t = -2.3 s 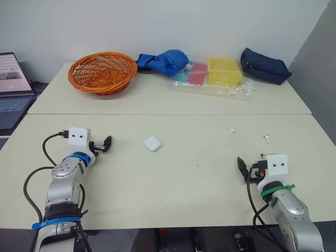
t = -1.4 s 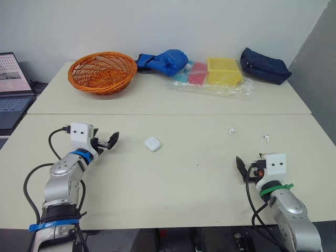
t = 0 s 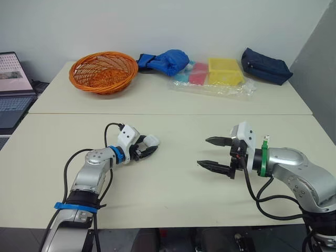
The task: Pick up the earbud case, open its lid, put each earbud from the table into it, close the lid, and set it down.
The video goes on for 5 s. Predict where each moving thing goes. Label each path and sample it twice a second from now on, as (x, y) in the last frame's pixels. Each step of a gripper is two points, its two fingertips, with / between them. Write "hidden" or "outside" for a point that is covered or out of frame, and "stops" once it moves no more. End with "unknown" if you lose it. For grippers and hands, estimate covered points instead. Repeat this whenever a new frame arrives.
white earbud case: (151, 141) (168, 131) (183, 123) (187, 125) (187, 126) (189, 128) (190, 129) (192, 131) stops
left gripper: (158, 146)/(146, 137) (171, 139)/(166, 123) (183, 132)/(184, 113) (186, 135)/(188, 115) (186, 136)/(189, 116) (187, 135)/(190, 117) (187, 135)/(191, 119) (188, 134)/(192, 120) (187, 135)/(191, 122) (187, 135)/(190, 126) (187, 137)/(188, 127)
right gripper: (197, 162)/(205, 140) (190, 147)/(199, 130) (180, 135)/(191, 123) (174, 131)/(186, 124) (175, 131)/(186, 125) (178, 133)/(188, 127) (181, 135)/(190, 128) (185, 137)/(192, 129) (183, 137)/(191, 129) (184, 137)/(191, 129) (188, 141)/(194, 125)

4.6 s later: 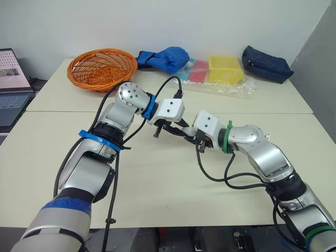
white earbud case: (190, 132) (190, 133) (190, 120) (191, 126) (193, 132) (191, 129) (171, 111) (166, 108) (166, 105) (166, 108) (166, 112)
white earbud: hidden hidden (232, 131) hidden hidden hidden (232, 131) hidden hidden (228, 145) (234, 154)
left gripper: (187, 135)/(190, 127) (187, 137)/(187, 128) (189, 123)/(185, 117) (190, 130)/(186, 123) (192, 137)/(187, 129) (190, 135)/(186, 129) (173, 118)/(167, 113) (169, 114)/(163, 110) (169, 111)/(162, 107) (169, 115)/(162, 110) (169, 118)/(163, 114)
right gripper: (184, 138)/(191, 129) (189, 142)/(195, 124) (198, 137)/(207, 112) (196, 135)/(204, 111) (194, 133)/(202, 109) (203, 127)/(215, 108) (223, 133)/(241, 126) (223, 129)/(239, 125) (226, 129)/(234, 127) (225, 144)/(229, 140) (230, 156)/(235, 149)

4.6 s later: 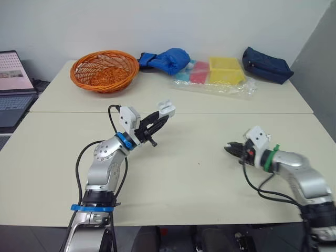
white earbud case: (166, 109) (166, 113) (167, 116) (167, 118) (167, 119) (168, 124) (172, 124) (173, 125) (172, 126) (175, 122) (179, 113)
white earbud: (228, 145) (235, 156) (242, 167) (247, 172) (249, 173) (289, 181) (305, 184) (307, 184) (306, 184) (255, 142) (201, 103)
left gripper: (169, 115)/(162, 111) (169, 119)/(163, 115) (170, 123)/(163, 118) (170, 124)/(163, 120) (170, 125)/(163, 121) (171, 129)/(164, 126) (175, 130)/(168, 126) (176, 131)/(169, 127) (175, 132)/(169, 129) (178, 128)/(171, 124) (182, 120)/(174, 116)
right gripper: (224, 148)/(228, 143) (232, 159)/(237, 151) (239, 170)/(247, 159) (244, 175)/(250, 165) (246, 176)/(250, 169) (287, 185)/(287, 179) (302, 187)/(301, 181) (304, 188)/(302, 177) (303, 187)/(301, 178) (253, 145)/(254, 139) (198, 102)/(202, 97)

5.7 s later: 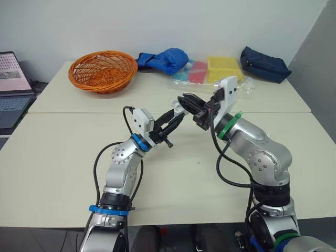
white earbud case: (180, 108) (181, 108) (181, 108) (181, 108) (180, 108) (178, 109) (178, 109) (178, 108) (179, 112) (181, 118) (181, 119)
white earbud: (182, 99) (181, 103) (180, 106) hidden hidden (176, 110) (176, 110) (176, 110) (177, 114) (179, 119) (178, 120)
white earbud: (267, 138) (267, 138) (267, 138) (267, 138) (267, 138) (267, 138) (267, 138) hidden hidden (303, 181) (298, 178)
left gripper: (184, 113)/(177, 109) (185, 115)/(177, 110) (185, 115)/(177, 110) (184, 115)/(177, 110) (183, 115)/(176, 111) (181, 115)/(174, 111) (181, 115)/(174, 111) (181, 115)/(174, 111) (182, 119)/(175, 115) (184, 125)/(177, 120) (184, 125)/(176, 121)
right gripper: (177, 98)/(183, 94) (177, 102)/(183, 98) (176, 105)/(181, 101) (174, 105)/(182, 100) (207, 106)/(220, 101) (245, 115)/(262, 111) (258, 134)/(274, 132) (262, 137)/(267, 135) (276, 158)/(278, 154) (299, 186)/(299, 177) (294, 183)/(293, 172)

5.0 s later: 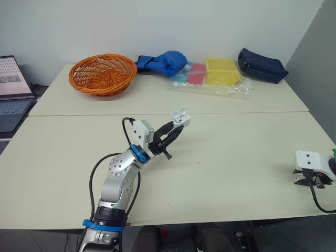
white earbud case: (181, 119) (181, 118) (183, 117) (185, 116) (188, 115) (190, 114) (190, 115) (191, 115) (193, 120) (196, 124) (195, 130)
white earbud: (178, 120) (179, 119) (181, 119) (183, 118) (185, 117) (188, 115) (188, 116) (188, 115) hidden hidden hidden
white earbud: (298, 178) (301, 181) (279, 160) (240, 124) (206, 97) (197, 104) (195, 110) (193, 112) hidden hidden hidden
left gripper: (184, 125)/(176, 121) (185, 125)/(177, 120) (186, 124)/(179, 120) (188, 123)/(181, 118) (190, 122)/(183, 117) (193, 121)/(185, 116) (193, 122)/(186, 117) (193, 122)/(186, 116) (195, 126)/(188, 120) (197, 130)/(191, 123) (196, 135)/(190, 129)
right gripper: (294, 183)/(293, 172) (296, 186)/(295, 172) (274, 164)/(274, 152) (235, 125)/(239, 117) (202, 95)/(208, 91) (193, 103)/(198, 99) (193, 107)/(199, 102) (194, 103)/(203, 97) (194, 108)/(201, 103) (194, 114)/(199, 110) (197, 124)/(201, 117)

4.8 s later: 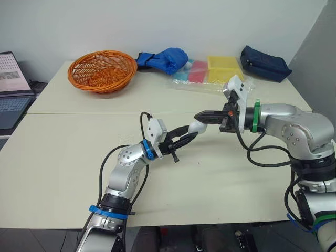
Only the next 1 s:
white earbud case: (197, 127) (190, 135) (183, 143)
left gripper: (198, 132)/(192, 125) (192, 138)/(187, 134) (185, 145)/(182, 142)
right gripper: (194, 117)/(198, 114) (200, 135)/(205, 123) (206, 152)/(211, 131)

